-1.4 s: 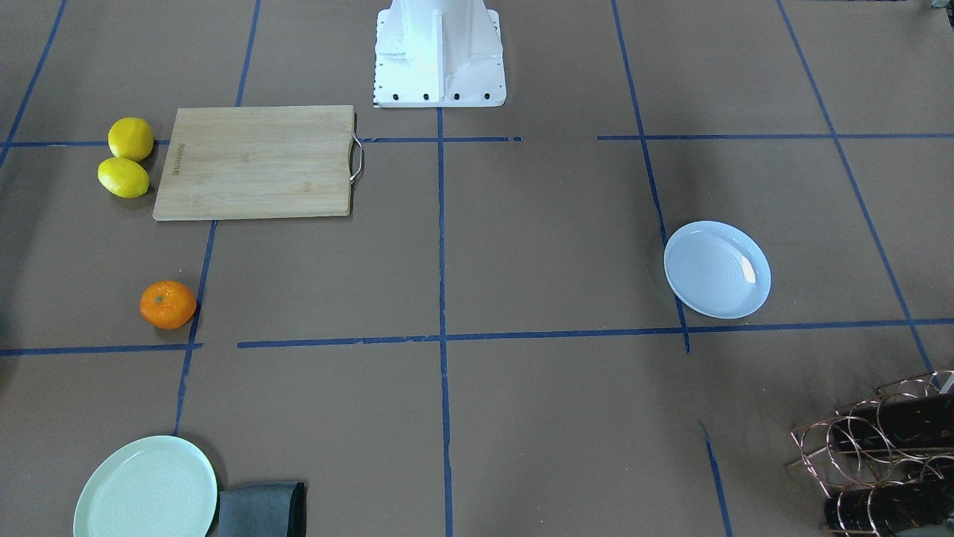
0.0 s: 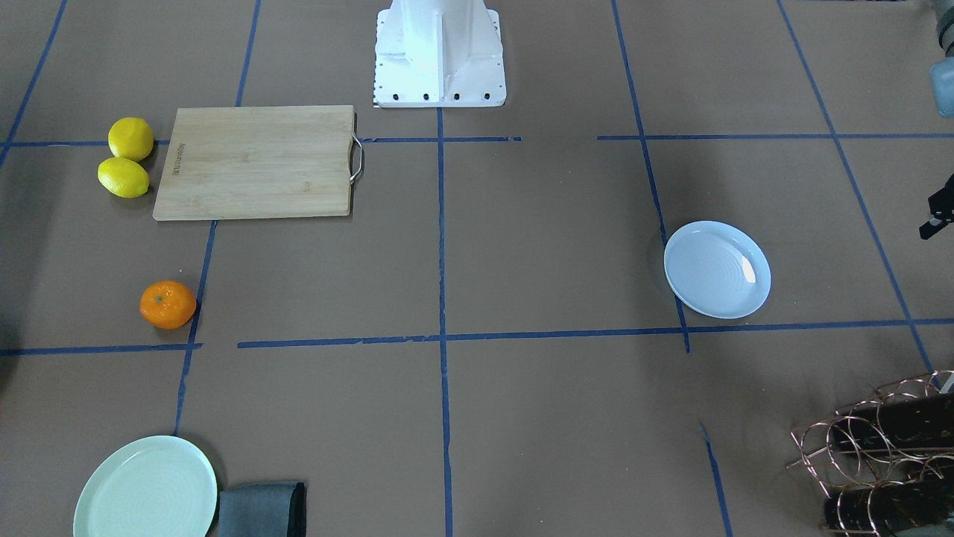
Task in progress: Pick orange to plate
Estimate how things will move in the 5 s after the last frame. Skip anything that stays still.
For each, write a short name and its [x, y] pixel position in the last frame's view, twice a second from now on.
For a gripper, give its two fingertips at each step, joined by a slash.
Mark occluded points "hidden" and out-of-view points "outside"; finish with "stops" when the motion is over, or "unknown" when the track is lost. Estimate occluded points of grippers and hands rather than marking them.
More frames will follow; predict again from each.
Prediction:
pale blue plate: [717, 268] [717, 268] [717, 268] [717, 268] [717, 268] [717, 268] [718, 268] [717, 267] [710, 267] [665, 269] [571, 274]
robot's left gripper: outside/[926, 235] [914, 261]/[859, 243] [843, 266]/[793, 256] [810, 272]/[764, 265] [795, 274]/[753, 268] [782, 274]/[750, 270] [774, 273]/[749, 269] [762, 269]/[760, 269] [773, 258]/[771, 258] [725, 274]/[723, 274] [577, 261]/[576, 262]
robot's right gripper: outside outside outside outside outside outside outside outside outside [15, 285]/outside [95, 293]/[39, 296]

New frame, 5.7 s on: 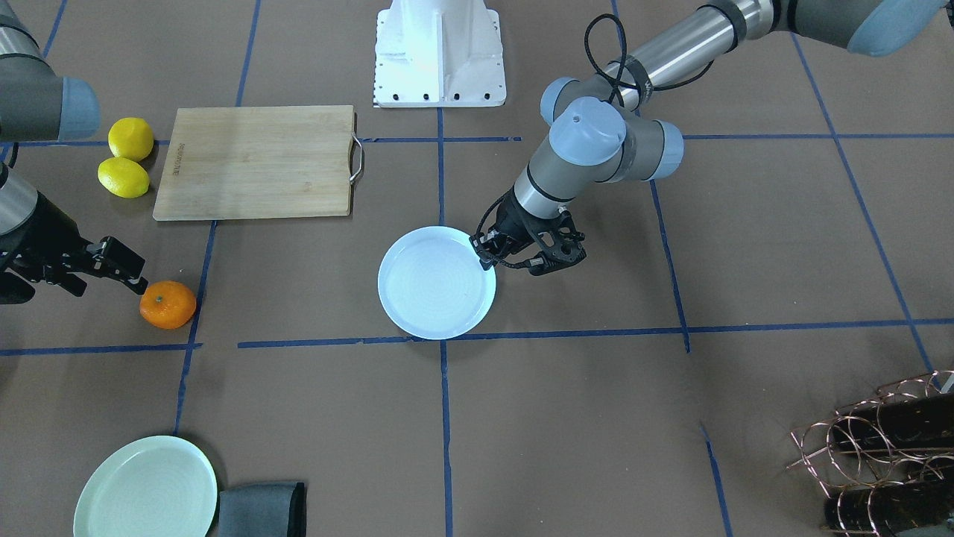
orange: [168, 304] [168, 304] [168, 304] [168, 304] [168, 304] [168, 304] [168, 304] [168, 304] [198, 289] [240, 274] [321, 273]
robot's left gripper: [487, 264]/[486, 265] [503, 268]/[491, 270] [548, 277]/[502, 283] [567, 280]/[520, 285] [574, 277]/[527, 281] [575, 276]/[529, 281] [578, 276]/[532, 281] [578, 276]/[532, 281] [605, 282]/[557, 286] [721, 285]/[663, 274] [801, 282]/[740, 265]
robot's right gripper: [142, 289]/[86, 291] [151, 288]/[95, 290] [170, 290]/[114, 292] [188, 290]/[132, 292] [197, 295]/[142, 298] [195, 302]/[139, 304] [200, 310]/[144, 312] [196, 310]/[148, 312] [204, 298]/[159, 301] [273, 275]/[227, 277] [378, 277]/[334, 275]

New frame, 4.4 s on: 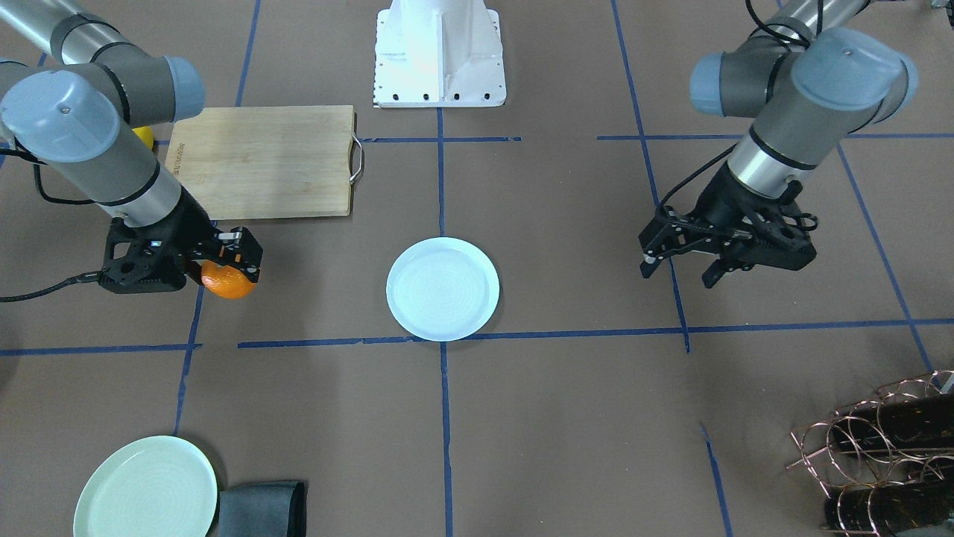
orange: [228, 274] [310, 273] [391, 272] [425, 273] [439, 276] [447, 277] stops
robot's left gripper: [705, 284]/[647, 273] [791, 283]/[731, 267] [860, 289]/[797, 273] [876, 291]/[812, 277] [912, 285]/[846, 275] outside/[896, 266] outside outside outside stops
robot's right gripper: [257, 277]/[211, 279] [365, 276]/[321, 275] [425, 278]/[383, 275] [452, 283]/[410, 279] [471, 285]/[417, 281] [439, 292]/[382, 287] [294, 257]/[227, 258] [126, 254]/[52, 262] outside outside outside

